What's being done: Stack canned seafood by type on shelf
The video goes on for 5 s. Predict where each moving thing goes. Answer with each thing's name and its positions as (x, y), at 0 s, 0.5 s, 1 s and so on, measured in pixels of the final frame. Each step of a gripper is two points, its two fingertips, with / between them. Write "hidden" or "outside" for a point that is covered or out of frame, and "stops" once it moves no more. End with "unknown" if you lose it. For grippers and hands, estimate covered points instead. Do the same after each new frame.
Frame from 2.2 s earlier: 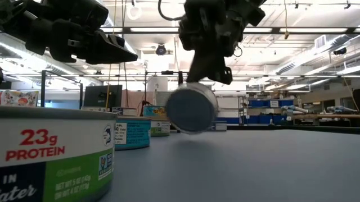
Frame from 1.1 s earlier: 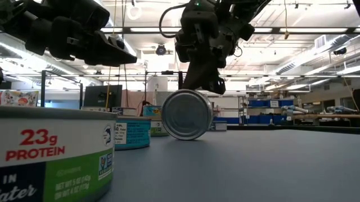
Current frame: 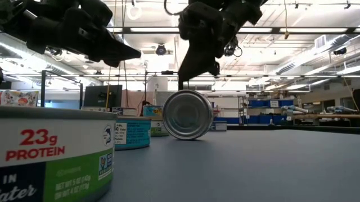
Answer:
green and white seafood can: (188, 115) (186, 115) (185, 115) (184, 115) (184, 115) (184, 115) (182, 115) (179, 115) stops
robot's left gripper: (140, 53)/(139, 53) (141, 47)/(141, 47) (142, 47)/(142, 47) (143, 49)/(141, 48) (165, 61)/(159, 58) (179, 86)/(173, 85) (183, 90)/(174, 88) (180, 93)/(178, 88) (176, 94)/(179, 89) (177, 90)/(182, 81) (175, 106)/(181, 102)
robot's right gripper: (180, 73)/(182, 79) (196, 71)/(196, 71) (209, 68)/(209, 68) (239, 73)/(239, 73) (242, 76)/(242, 76) (245, 72)/(245, 72) stops

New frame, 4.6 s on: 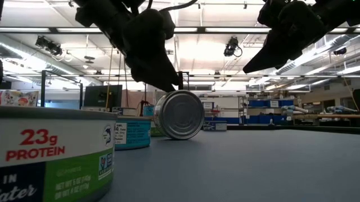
green and white seafood can: (179, 114) (179, 114) (179, 114) (180, 114) (172, 84) (130, 59) (107, 70) (95, 85) (93, 93) (93, 97) (93, 101)
robot's left gripper: (174, 91)/(179, 83) (176, 108)/(181, 104) (177, 99)/(182, 95) (175, 100)/(176, 100) (171, 76)/(171, 79) (126, 49)/(127, 54) (101, 60)/(103, 67) (94, 80)/(96, 86) (93, 86)/(94, 92) (94, 91)/(95, 97) (93, 95)/(95, 105)

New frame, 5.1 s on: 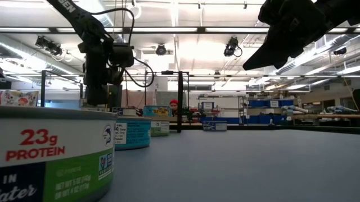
robot's left gripper: (94, 96)/(95, 106) (97, 90)/(98, 101) (96, 87)/(97, 92) (115, 74)/(115, 74) (134, 68)/(134, 68) (142, 77)/(142, 77) (143, 64)/(143, 64) (143, 63)/(143, 63) (143, 65)/(143, 65) (143, 66)/(143, 66) (146, 66)/(146, 66)
robot's right gripper: (244, 68)/(244, 68) (244, 68)/(244, 68) (245, 68)/(245, 69) (246, 69)/(246, 69) (242, 87)/(242, 87) (237, 83)/(237, 83) (225, 68)/(225, 68) (208, 79)/(208, 79) (210, 80)/(210, 80) (217, 91)/(217, 91) (208, 75)/(209, 76)

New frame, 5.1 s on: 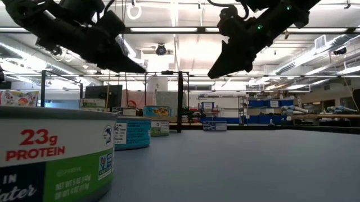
dark blue and white seafood can: (215, 126) (215, 126) (215, 126) (215, 126) (219, 124) (216, 114) (203, 105) (196, 103) (198, 110) (200, 115) (200, 116)
robot's right gripper: (209, 76)/(210, 77) (213, 90)/(216, 90) (212, 115)/(216, 113) (211, 127)/(214, 124) (216, 121)/(216, 121) (213, 97)/(213, 97) (196, 68)/(196, 68) (198, 80)/(198, 80) (198, 84)/(198, 84) (201, 93)/(201, 94) (200, 94)/(201, 99)

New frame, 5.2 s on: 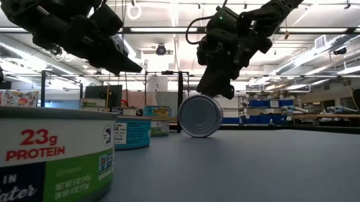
dark blue and white seafood can: (200, 116) (202, 116) (203, 116) (204, 116) (205, 116) (207, 116) (207, 116) (191, 81) (153, 82) (128, 86) (125, 93)
robot's left gripper: (141, 69)/(141, 69) (167, 70)/(167, 70) (183, 76)/(180, 76) (192, 91)/(188, 92) (199, 96)/(195, 97) (202, 104)/(197, 107) (205, 106)/(202, 109) (187, 71)/(186, 75) (140, 61)/(141, 67) (125, 80)/(127, 86) (123, 86)/(125, 92)
robot's right gripper: (197, 90)/(199, 98) (201, 80)/(203, 90) (222, 70)/(222, 77) (226, 74)/(226, 81) (227, 74)/(227, 81) (226, 74)/(226, 80) (226, 73)/(225, 80) (229, 74)/(228, 80) (228, 72)/(226, 78) (225, 71)/(224, 77) (225, 71)/(224, 77)

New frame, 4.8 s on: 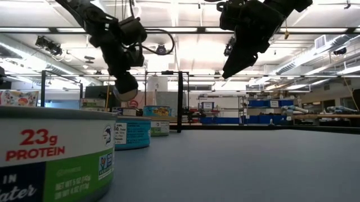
dark blue and white seafood can: (125, 90) (125, 96) (125, 99) (124, 102) stops
robot's left gripper: (124, 83)/(127, 89) (124, 93)/(126, 98) (122, 95)/(124, 105) (120, 94)/(121, 104) (119, 90)/(120, 100) (128, 86)/(128, 87) (127, 87)/(127, 87) (123, 96)/(123, 96) (122, 100)/(122, 100) (124, 97)/(124, 97) (129, 87)/(129, 87)
robot's right gripper: (225, 71)/(224, 77) (225, 71)/(224, 77) (225, 71)/(224, 77) (225, 71)/(224, 77) (225, 71)/(224, 77) (228, 69)/(225, 77) (227, 71)/(226, 75) (224, 74)/(224, 74) (224, 74)/(224, 74) (225, 73)/(225, 74) (211, 75)/(211, 75)

